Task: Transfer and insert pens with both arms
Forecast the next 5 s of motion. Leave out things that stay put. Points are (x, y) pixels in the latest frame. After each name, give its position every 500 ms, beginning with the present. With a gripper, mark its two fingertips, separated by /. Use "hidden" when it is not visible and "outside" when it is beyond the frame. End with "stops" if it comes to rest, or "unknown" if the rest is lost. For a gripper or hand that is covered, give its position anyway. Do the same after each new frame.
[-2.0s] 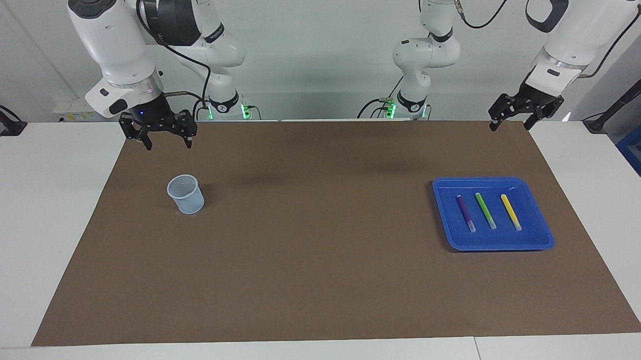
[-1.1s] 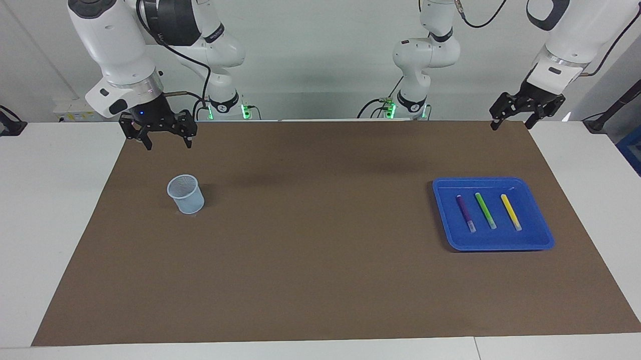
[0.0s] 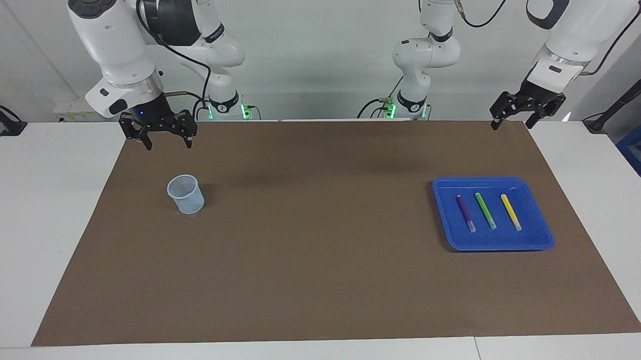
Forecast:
robot's left gripper: (498, 126)/(530, 124) (497, 128)/(529, 126) (483, 142)/(512, 140) (474, 167)/(501, 166) (464, 191)/(490, 189) (460, 208)/(485, 205) (460, 218)/(483, 216) (460, 222)/(481, 220) (468, 224)/(474, 224) stops
robot's right gripper: (151, 147)/(188, 146) (151, 147)/(188, 146) (151, 147)/(188, 146) (151, 147)/(188, 146) (151, 147)/(188, 146) (151, 147)/(188, 146) (151, 147)/(188, 146) (156, 148)/(193, 146) (162, 149)/(198, 146) (152, 144)/(190, 141) (180, 147)/(217, 139)

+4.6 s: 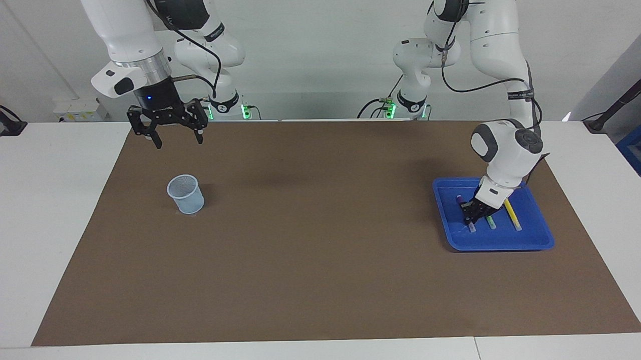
purple pen: (466, 213) (461, 204) (449, 194) (412, 180) (378, 155) (362, 145) (354, 140) (353, 139) (352, 138) stops
robot's left gripper: (469, 224)/(473, 224) (470, 218)/(474, 218) (453, 206)/(457, 204) (416, 190)/(417, 186) (384, 167)/(386, 163) (363, 156)/(364, 152) (360, 149)/(360, 145) stops
robot's right gripper: (159, 146)/(197, 142) (179, 147)/(217, 139) (181, 152)/(218, 142) (222, 149)/(255, 140) (277, 142)/(305, 133) (319, 125)/(347, 117) (329, 124)/(355, 115) (331, 131)/(350, 124) (333, 131)/(351, 123) (338, 130)/(347, 126) (340, 129)/(345, 127)

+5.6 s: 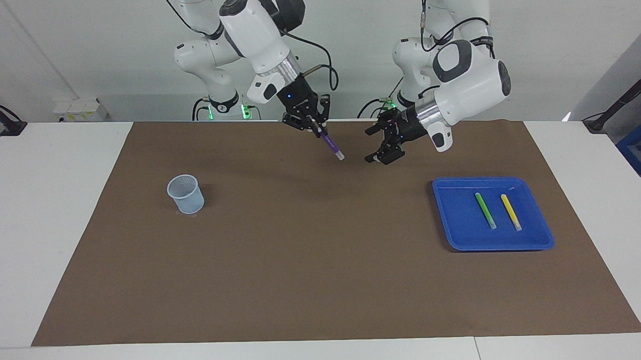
purple pen: (329, 142) (241, 149) (193, 157) (184, 167) (179, 173) (186, 186) stops
robot's left gripper: (367, 159)/(367, 135) (415, 168)/(407, 143) (447, 159)/(445, 142) (463, 150)/(483, 146) (489, 161)/(513, 162) (490, 188)/(516, 189) (484, 206)/(507, 207) (480, 213)/(500, 213) (479, 215)/(496, 215) (486, 217)/(491, 217) (484, 214)/(489, 214)
robot's right gripper: (327, 134)/(332, 132) (242, 143)/(247, 140) (188, 150)/(194, 147) (172, 161)/(177, 158) (173, 167)/(178, 164) (165, 171)/(184, 160) (179, 169)/(202, 155) (210, 155)/(234, 142) (249, 139)/(271, 128) (277, 129)/(298, 120) (300, 123)/(322, 114)

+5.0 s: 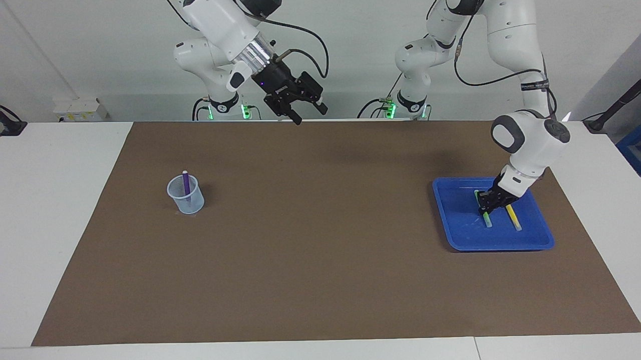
green pen: (483, 208) (470, 198) (435, 179) (402, 161) (382, 146) (370, 140) stops
robot's left gripper: (484, 215)/(489, 215) (471, 204)/(476, 203) (432, 182)/(434, 179) (402, 165)/(402, 160) (383, 152)/(383, 146) (371, 146)/(372, 141) stops
robot's right gripper: (299, 124)/(321, 115) (306, 122)/(330, 112) (302, 124)/(328, 115) (328, 120)/(354, 108) (339, 129)/(366, 116) (346, 139)/(374, 125) (348, 139)/(376, 126) (349, 139)/(373, 128) (352, 138)/(372, 129) (359, 136)/(367, 133) (361, 136)/(367, 133)

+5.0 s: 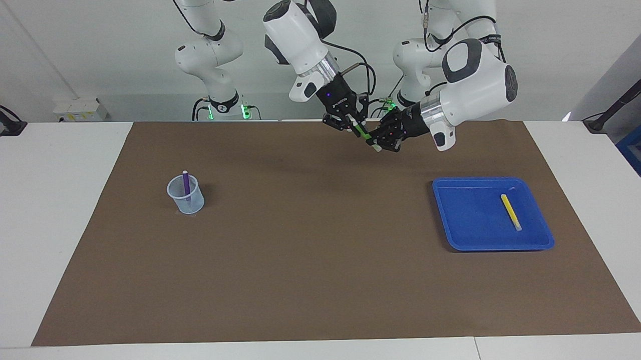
green pen: (367, 136) (334, 137) (286, 139) (223, 150) (176, 164) (179, 172) (182, 179) (184, 189) stops
robot's left gripper: (369, 143)/(370, 137) (376, 150)/(377, 127) (389, 155)/(392, 138) (431, 159)/(443, 151) (481, 166)/(498, 165) (503, 182)/(520, 183) (507, 203)/(524, 204) (504, 211)/(521, 213) (506, 214)/(523, 215) (514, 215)/(518, 215) (506, 211)/(511, 211)
robot's right gripper: (361, 136)/(367, 133) (352, 139)/(358, 136) (276, 141)/(282, 138) (192, 151)/(198, 148) (171, 161)/(176, 158) (173, 169)/(178, 165) (175, 173)/(182, 168) (164, 174)/(191, 159) (156, 173)/(184, 157) (178, 172)/(208, 158) (205, 166)/(234, 154)

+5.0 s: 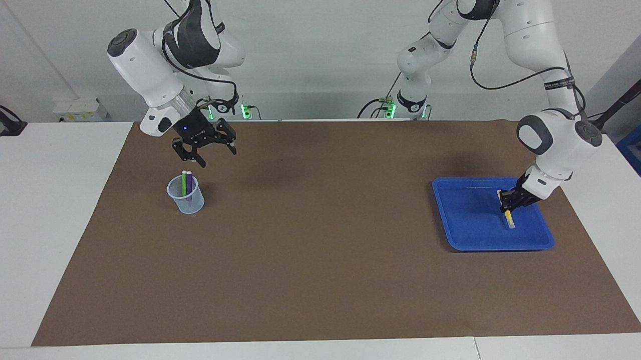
yellow pen: (506, 209) (482, 195) (459, 184) (428, 167) (399, 155) (380, 150) (369, 145) (366, 141) stops
robot's left gripper: (505, 211)/(510, 210) (485, 199)/(489, 198) (458, 186)/(461, 184) (426, 171)/(428, 167) (400, 159)/(400, 155) (376, 152)/(375, 147) (369, 149)/(368, 145) (366, 146)/(365, 142) stops
robot's right gripper: (207, 165)/(236, 153) (246, 157)/(274, 147) (280, 145)/(306, 137) (303, 138)/(327, 131) (324, 134)/(349, 126) (337, 134)/(364, 123) (343, 143)/(371, 131) (346, 145)/(373, 134) stops

